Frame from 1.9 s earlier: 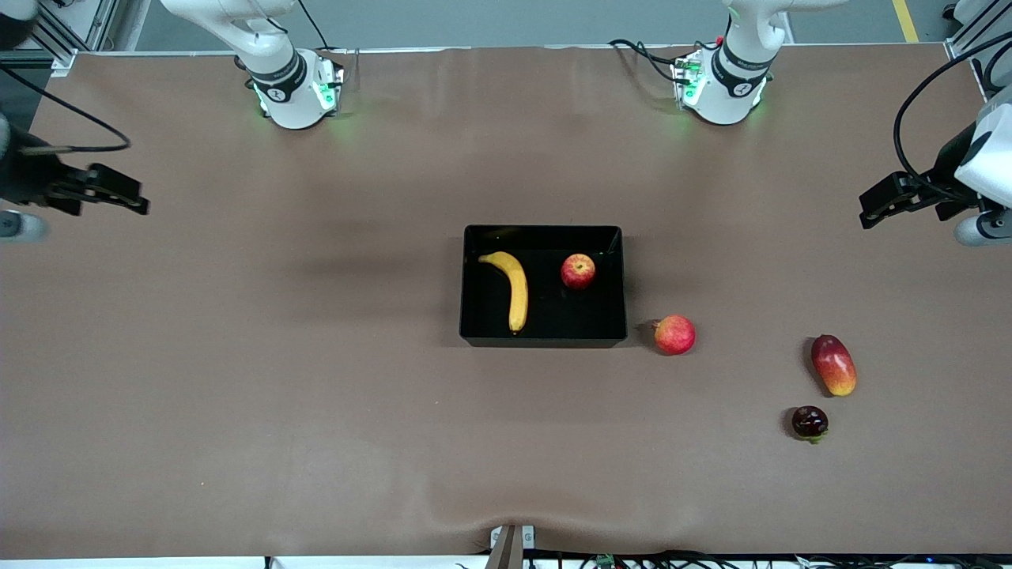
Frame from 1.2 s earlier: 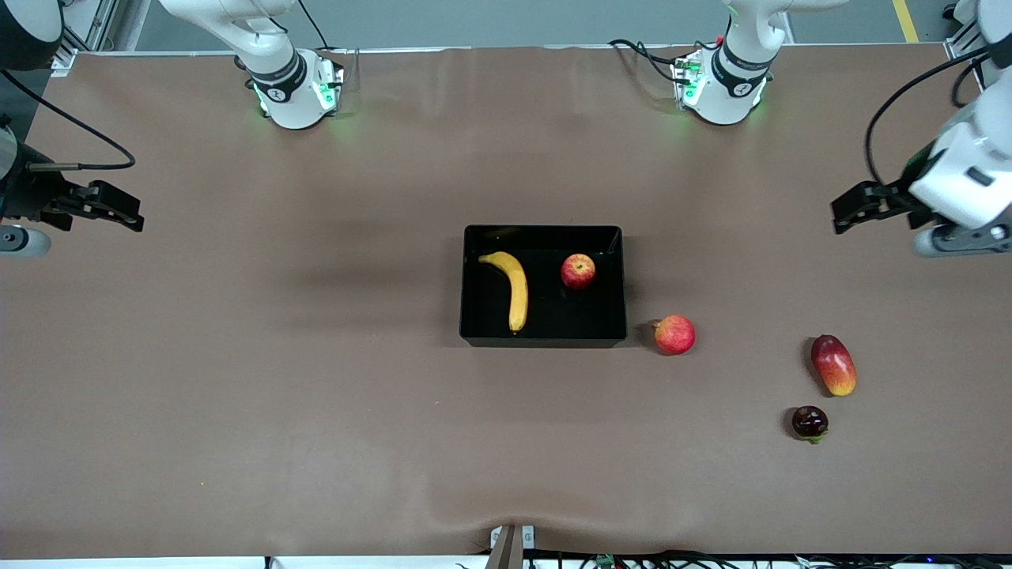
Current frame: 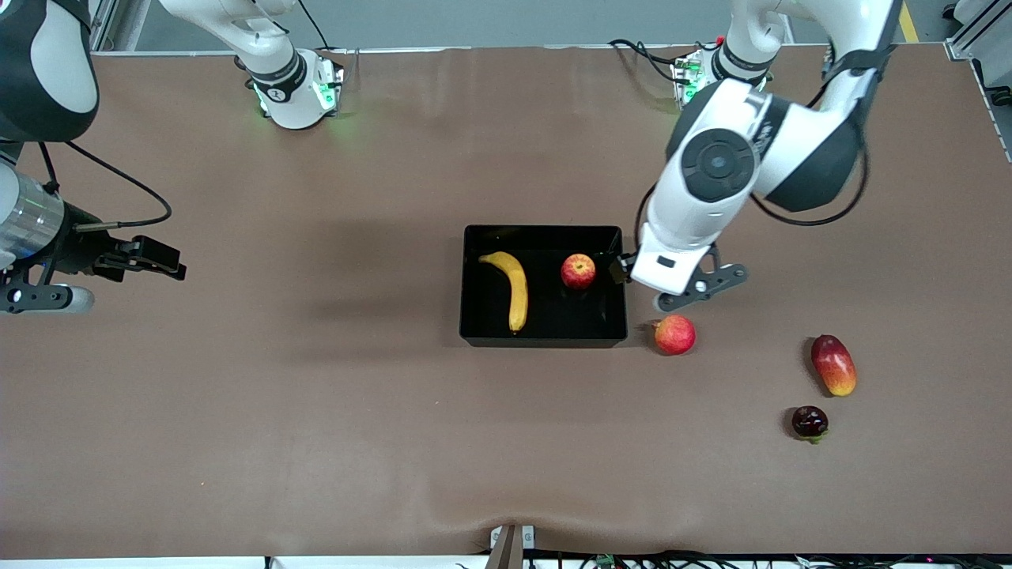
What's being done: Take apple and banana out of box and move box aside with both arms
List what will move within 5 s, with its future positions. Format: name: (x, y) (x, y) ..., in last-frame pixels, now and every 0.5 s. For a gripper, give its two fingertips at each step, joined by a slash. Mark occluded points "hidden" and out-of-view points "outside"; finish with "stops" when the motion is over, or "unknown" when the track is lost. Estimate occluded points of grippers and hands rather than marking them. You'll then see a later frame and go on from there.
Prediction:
red apple: (579, 270) (579, 270) hidden hidden hidden hidden (577, 286) (673, 289) (762, 291) (772, 298) (771, 301)
robot's left gripper: (629, 277)/(678, 258) (609, 285)/(651, 264) (600, 288)/(637, 264) (561, 283)/(594, 257) (563, 284)/(595, 258) (564, 285)/(588, 266) (563, 295)/(591, 274) (665, 302)/(698, 279) (755, 306)/(788, 284) (763, 311)/(793, 291) (762, 313)/(790, 295)
robot's right gripper: (126, 276)/(183, 274) (126, 277)/(183, 275) (136, 288)/(191, 287) (151, 292)/(206, 290) (159, 298)/(213, 295) (169, 301)/(223, 297) (204, 313)/(256, 308) (215, 318)/(266, 312) (210, 322)/(262, 317) (207, 330)/(259, 323) (207, 332)/(259, 324)

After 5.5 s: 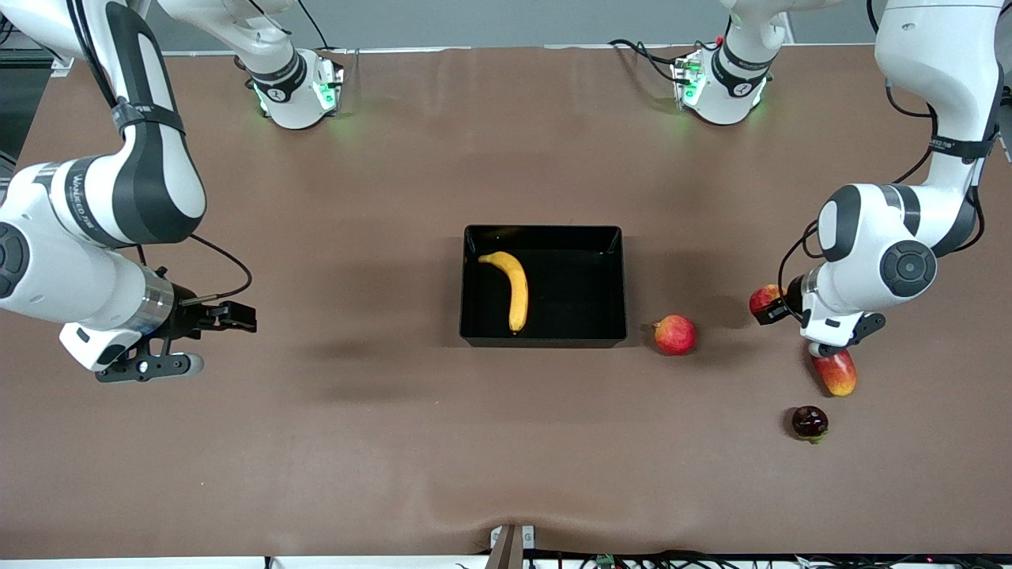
red apple: (769, 303) (766, 306) (761, 311) (758, 316) (754, 321) hidden (753, 322) stops
robot's left gripper: (760, 314)/(788, 298) (756, 318)/(784, 303) (752, 323)/(779, 308) (748, 327)/(775, 312) (735, 335)/(767, 318) (711, 325)/(754, 309) (626, 311)/(672, 296) (559, 292)/(605, 279) (521, 292)/(564, 280) (496, 295)/(536, 284) (488, 299)/(526, 289)
robot's right gripper: (202, 333)/(253, 326) (204, 334)/(255, 327) (205, 337)/(257, 330) (204, 338)/(256, 330) (205, 338)/(256, 330) (205, 338)/(256, 330) (204, 338)/(256, 330) (203, 338)/(255, 330) (206, 341)/(258, 333) (221, 367)/(272, 359) (230, 371)/(281, 362)

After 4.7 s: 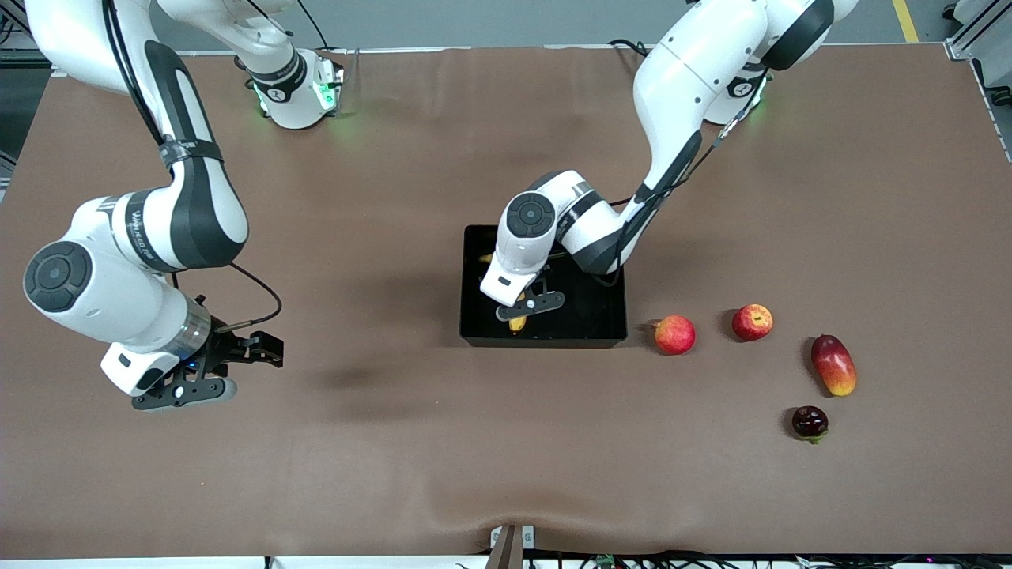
yellow banana: (511, 288) (511, 288) (503, 294) (518, 296) (534, 298) (551, 301) (669, 319) (785, 337) (811, 329) (810, 307) (798, 295)
black box: (542, 286) (542, 286) (542, 280) (541, 282) (540, 285) (539, 288) (539, 288) (539, 288) (539, 288) (532, 283) (457, 295)
robot's left gripper: (491, 296)/(530, 286) (488, 302)/(525, 292) (494, 304)/(513, 299) (499, 309)/(514, 305) (509, 309)/(525, 304) (554, 310)/(573, 303) (683, 320)/(703, 316) (781, 348)/(801, 350) (807, 342)/(824, 351) (793, 321)/(809, 329) (787, 301)/(802, 308)
robot's right gripper: (227, 371)/(278, 362) (230, 371)/(281, 362) (235, 371)/(285, 361) (296, 323)/(347, 324) (303, 318)/(353, 321) (321, 317)/(369, 314) (360, 327)/(407, 309) (425, 325)/(466, 305) (445, 314)/(481, 296) (462, 310)/(469, 307) (412, 328)/(414, 327)

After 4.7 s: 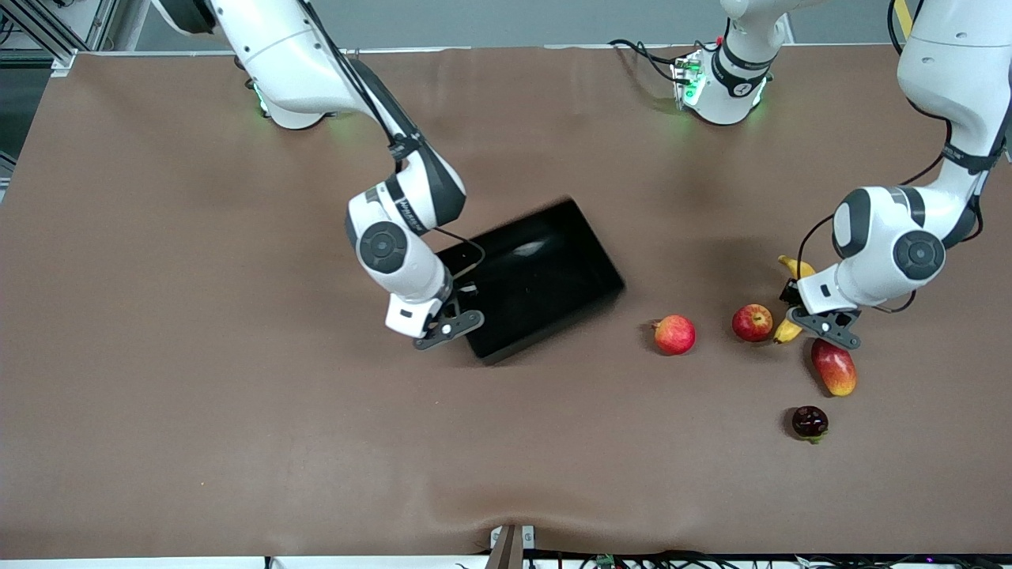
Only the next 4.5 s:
black box: (527, 280) (411, 304) (296, 329) (253, 332) (221, 333) (190, 333) stops
robot's left gripper: (790, 309)/(805, 317) (785, 299)/(802, 307) (793, 306)/(838, 322) (838, 298)/(898, 305) (866, 298)/(935, 298) (890, 279)/(963, 275) (891, 207)/(960, 202) (872, 174)/(941, 166) stops
robot's right gripper: (459, 314)/(461, 313) (353, 330)/(355, 329) (212, 339)/(214, 339) (122, 332)/(125, 332) (116, 328)/(119, 329) (69, 355)/(104, 352) (87, 354)/(138, 345) (113, 255)/(169, 252) (74, 198)/(131, 198) (46, 194)/(107, 198)

